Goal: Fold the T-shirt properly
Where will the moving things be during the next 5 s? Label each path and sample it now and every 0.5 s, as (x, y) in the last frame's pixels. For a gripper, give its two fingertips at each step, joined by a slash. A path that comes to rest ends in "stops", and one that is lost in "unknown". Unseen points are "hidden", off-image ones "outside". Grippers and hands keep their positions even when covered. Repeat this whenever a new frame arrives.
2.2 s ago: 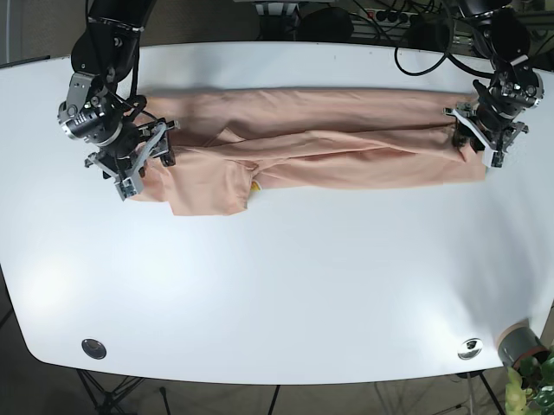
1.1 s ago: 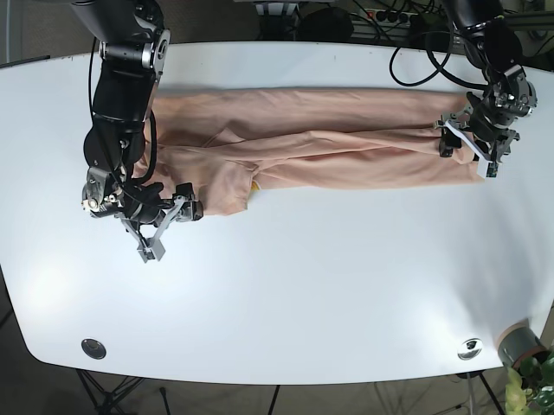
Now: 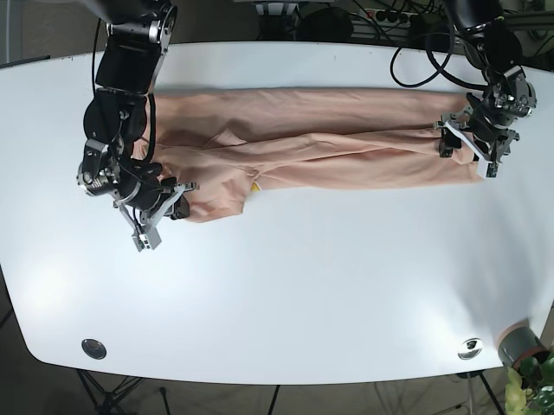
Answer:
pink T-shirt: (301, 144) (304, 142) (303, 140) (301, 139) (302, 138) (301, 151) (300, 168) (300, 182) stops
robot's left gripper: (472, 161)/(445, 157) (470, 156)/(444, 153) (474, 157)/(448, 153) (474, 159)/(448, 156) (488, 190)/(461, 186) (464, 152)/(438, 148) (469, 164)/(445, 164) (474, 168)/(451, 170) (501, 170)/(476, 176) (492, 166)/(468, 176) (486, 167)/(460, 175)
robot's right gripper: (184, 210)/(183, 211) (164, 187)/(162, 188) (142, 170)/(140, 170) (150, 158)/(120, 161) (162, 173)/(128, 179) (184, 138)/(150, 146) (185, 172)/(156, 177) (172, 186)/(142, 190) (176, 182)/(146, 187) stops

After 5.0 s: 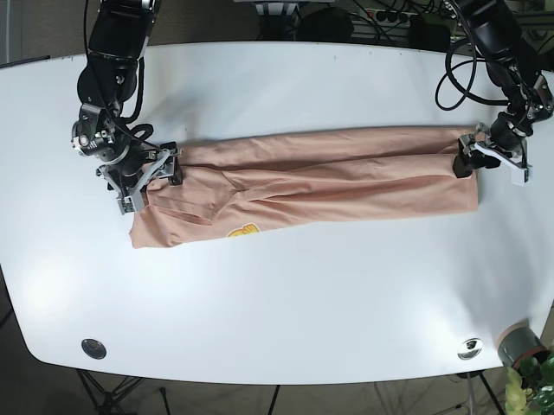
pink T-shirt: (301, 182) (299, 182) (291, 184) (261, 187) (248, 188) (249, 189) (250, 188) stops
robot's left gripper: (486, 167)/(460, 175) (454, 175)/(449, 176) (429, 185)/(426, 184) (360, 207)/(357, 205) (320, 214)/(317, 212) (293, 195)/(289, 191) (297, 206)/(274, 191) (282, 251)/(256, 233) (330, 216)/(305, 200) (383, 191)/(359, 179) (379, 178)/(355, 166)
robot's right gripper: (177, 182)/(147, 186) (177, 182)/(147, 186) (177, 181)/(147, 186) (177, 181)/(147, 186) (177, 181)/(147, 186) (182, 183)/(152, 187) (183, 184)/(153, 187) (183, 183)/(153, 187) (183, 203)/(152, 208) (234, 203)/(204, 215) (255, 211)/(224, 220)

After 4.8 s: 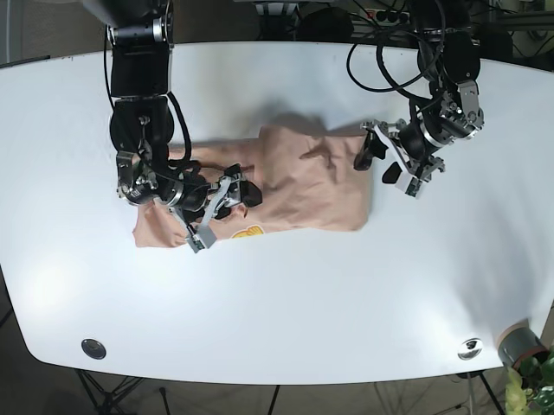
robot's left gripper: (386, 183)/(361, 171) (374, 173)/(357, 164) (376, 172)/(359, 163) (377, 176)/(359, 168) (380, 177)/(363, 168) (380, 174)/(363, 165) (381, 200)/(362, 189) (369, 223)/(343, 208) (363, 203)/(339, 191) (368, 195)/(344, 184) (368, 195)/(344, 184)
robot's right gripper: (256, 203)/(228, 213) (265, 210)/(235, 218) (272, 207)/(243, 212) (277, 205)/(275, 206) (267, 231)/(265, 231) (254, 226)/(233, 228) (187, 250)/(161, 248) (128, 221)/(107, 212) (152, 206)/(131, 199) (173, 209)/(152, 202) (175, 204)/(172, 204)

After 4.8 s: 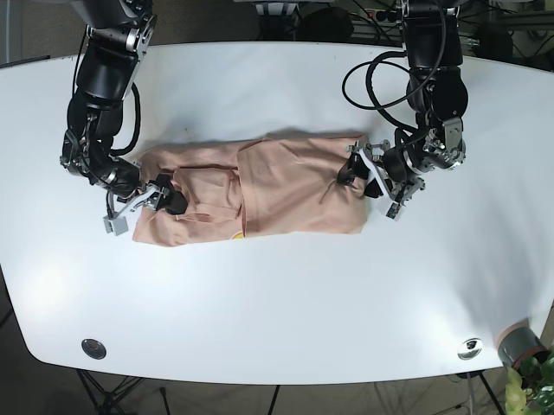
pink T-shirt: (252, 189) (242, 188) (249, 185) (263, 185) (270, 188) stops
robot's left gripper: (368, 195)/(344, 184) (366, 195)/(342, 184) (341, 193)/(318, 179) (338, 191)/(315, 177) (337, 191)/(315, 177) (339, 191)/(316, 178) (335, 194)/(318, 184) (368, 196)/(352, 187) (401, 192)/(384, 185) stops
robot's right gripper: (181, 209)/(163, 203) (160, 205)/(157, 204) (192, 205)/(187, 205) (257, 202)/(252, 204) (290, 201)/(284, 205) (315, 180)/(284, 210) (331, 186)/(297, 218) (293, 192)/(255, 216) (313, 150)/(280, 176) (351, 148)/(319, 179) (304, 167)/(269, 193)

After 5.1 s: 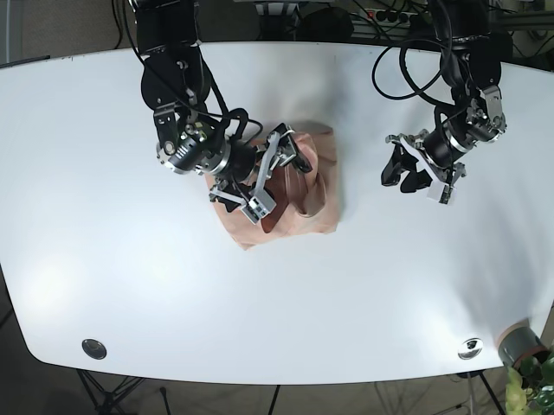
robot's left gripper: (405, 192)/(388, 185) (409, 189)/(393, 182) (410, 191)/(393, 184) (409, 192)/(392, 186) (395, 192)/(379, 184) (385, 200)/(369, 191) (347, 206)/(331, 192) (294, 218)/(280, 201) (337, 226)/(323, 217) (337, 229)/(324, 221) (356, 222)/(342, 210)
robot's right gripper: (306, 174)/(272, 199) (366, 187)/(332, 211) (373, 187)/(339, 214) (373, 212)/(340, 237) (373, 212)/(342, 240) (351, 176)/(322, 208) (284, 220)/(247, 241) (255, 244)/(246, 248) (240, 229)/(232, 231) (242, 240)/(234, 243) (230, 247)/(222, 249)

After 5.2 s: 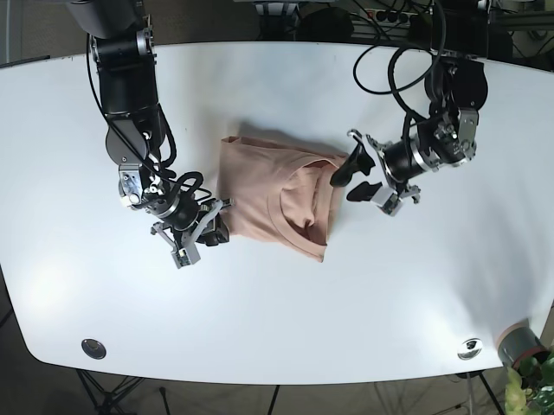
pink T-shirt: (280, 194) (281, 196) (287, 204) (295, 206) (306, 206) (335, 204) (368, 202) (402, 200) (485, 176) (545, 157) (545, 157)
robot's left gripper: (350, 193)/(336, 179) (336, 170)/(323, 159) (356, 219)/(342, 210) (369, 245)/(356, 237) (375, 257)/(359, 245) (350, 272)/(310, 257) (328, 233)/(288, 214) (403, 211)/(367, 195) (521, 182)/(489, 167) (548, 180)/(518, 166) (520, 215)/(486, 200)
robot's right gripper: (224, 239)/(216, 241) (213, 235)/(205, 237) (223, 207)/(215, 210) (243, 181)/(235, 184) (272, 175)/(264, 180) (237, 181)/(229, 185) (213, 178)/(204, 181) (222, 184)/(213, 187) (222, 192)/(213, 195) (223, 188)/(214, 192) (217, 189)/(208, 193)

